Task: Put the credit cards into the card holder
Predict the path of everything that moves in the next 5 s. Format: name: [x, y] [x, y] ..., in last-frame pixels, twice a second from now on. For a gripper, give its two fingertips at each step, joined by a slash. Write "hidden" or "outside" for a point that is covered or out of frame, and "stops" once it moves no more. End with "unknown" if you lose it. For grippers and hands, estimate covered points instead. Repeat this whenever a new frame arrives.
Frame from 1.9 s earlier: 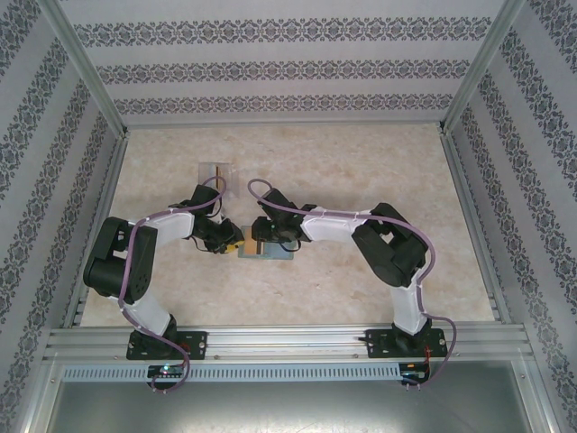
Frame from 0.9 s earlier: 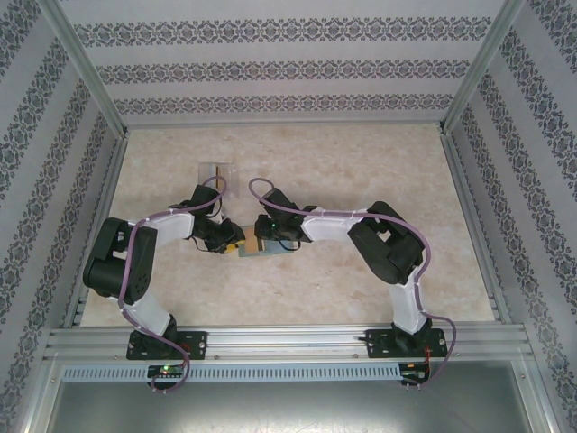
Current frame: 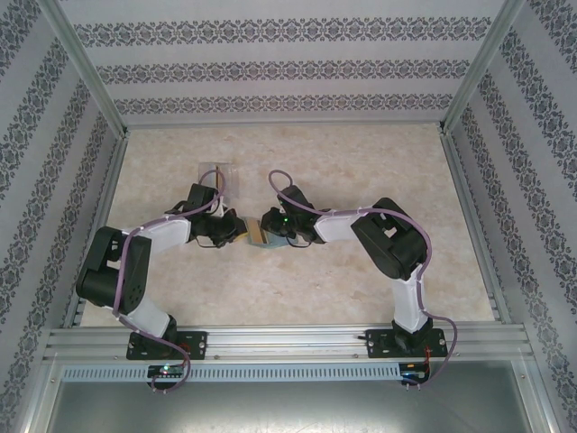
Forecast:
green card holder wallet: [265, 233] [268, 230] [272, 233] [276, 236] [277, 237] [268, 235] [264, 236] [261, 237] [263, 237] [270, 238] [277, 239]
robot's left gripper: [247, 233]/[248, 232] [255, 214]/[255, 214] [265, 216]/[266, 216] [269, 221]/[270, 221] [273, 228]/[273, 228] [268, 234]/[268, 234] [267, 233]/[273, 233] [252, 214]/[262, 212] [227, 227]/[235, 223] [241, 230]/[249, 228] [261, 232]/[269, 231]
robot's right gripper: [263, 225]/[264, 226] [259, 224]/[262, 226] [265, 224]/[269, 226] [271, 225]/[276, 230] [281, 228]/[286, 234] [289, 226]/[294, 232] [286, 224]/[291, 229] [276, 239]/[285, 235] [271, 241]/[280, 234] [273, 241]/[276, 238] [290, 241]/[293, 239]

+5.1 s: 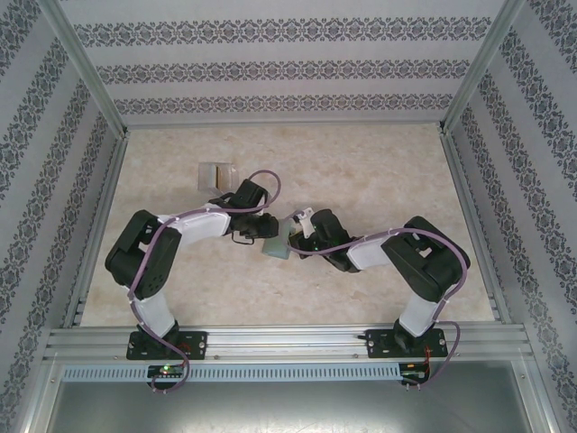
robot's left gripper: [267, 232]/[275, 232] [271, 231]/[280, 230] [272, 231]/[281, 230] [272, 232]/[280, 232] [271, 233]/[280, 233] [270, 234]/[279, 233] [266, 235]/[275, 235] [265, 237]/[274, 237] [264, 237]/[274, 236] [276, 235]/[285, 234] [287, 228]/[292, 226]
robot's right gripper: [291, 238]/[294, 236] [296, 227]/[301, 225] [306, 223]/[315, 222] [298, 236]/[307, 234] [293, 244]/[301, 237] [292, 245]/[300, 237] [293, 249]/[298, 242] [298, 243]/[301, 240] [295, 242]/[299, 237] [307, 219]/[315, 212] [322, 210]/[334, 205]

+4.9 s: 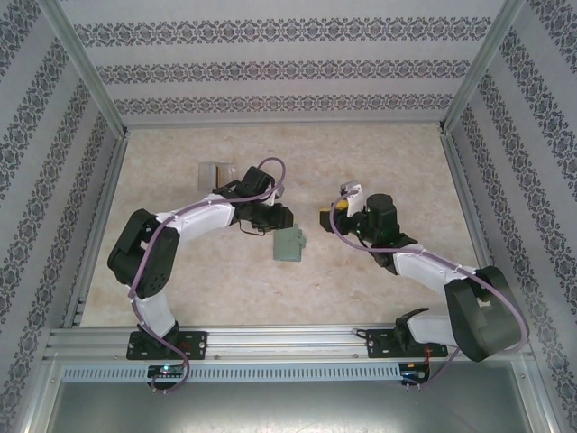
robot's left gripper: [284, 227]/[291, 225] [290, 233]/[295, 232] [294, 235]/[297, 234] [296, 238]/[296, 238] [297, 235]/[298, 235] [294, 239]/[295, 239] [295, 239]/[295, 239] [295, 239]/[295, 239] [292, 237]/[293, 237] [287, 241]/[288, 241] [287, 243]/[287, 243]
robot's right gripper: [320, 211]/[332, 205] [326, 210]/[337, 206] [325, 211]/[336, 206] [325, 211]/[335, 207] [317, 204]/[327, 204] [304, 227]/[310, 230] [297, 225]/[302, 229] [295, 226]/[298, 229] [295, 229]/[295, 229] [300, 231]/[300, 231] [301, 231]/[301, 231]

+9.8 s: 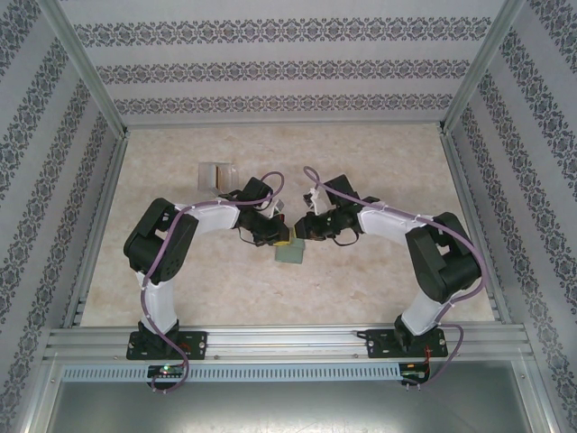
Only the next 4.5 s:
robot's left gripper: [289, 242]/[289, 242] [289, 242]/[289, 242] [289, 243]/[289, 242] [287, 238]/[289, 238] [227, 177]/[258, 176] [164, 213]/[198, 210] [163, 211]/[194, 208] [165, 207]/[196, 205] stops
robot's right gripper: [295, 235]/[298, 235] [293, 243]/[293, 243] [294, 244]/[294, 244] [295, 243]/[297, 243] [338, 188]/[368, 183] [382, 212]/[417, 213] [379, 204]/[410, 205] [377, 198]/[408, 200] stops

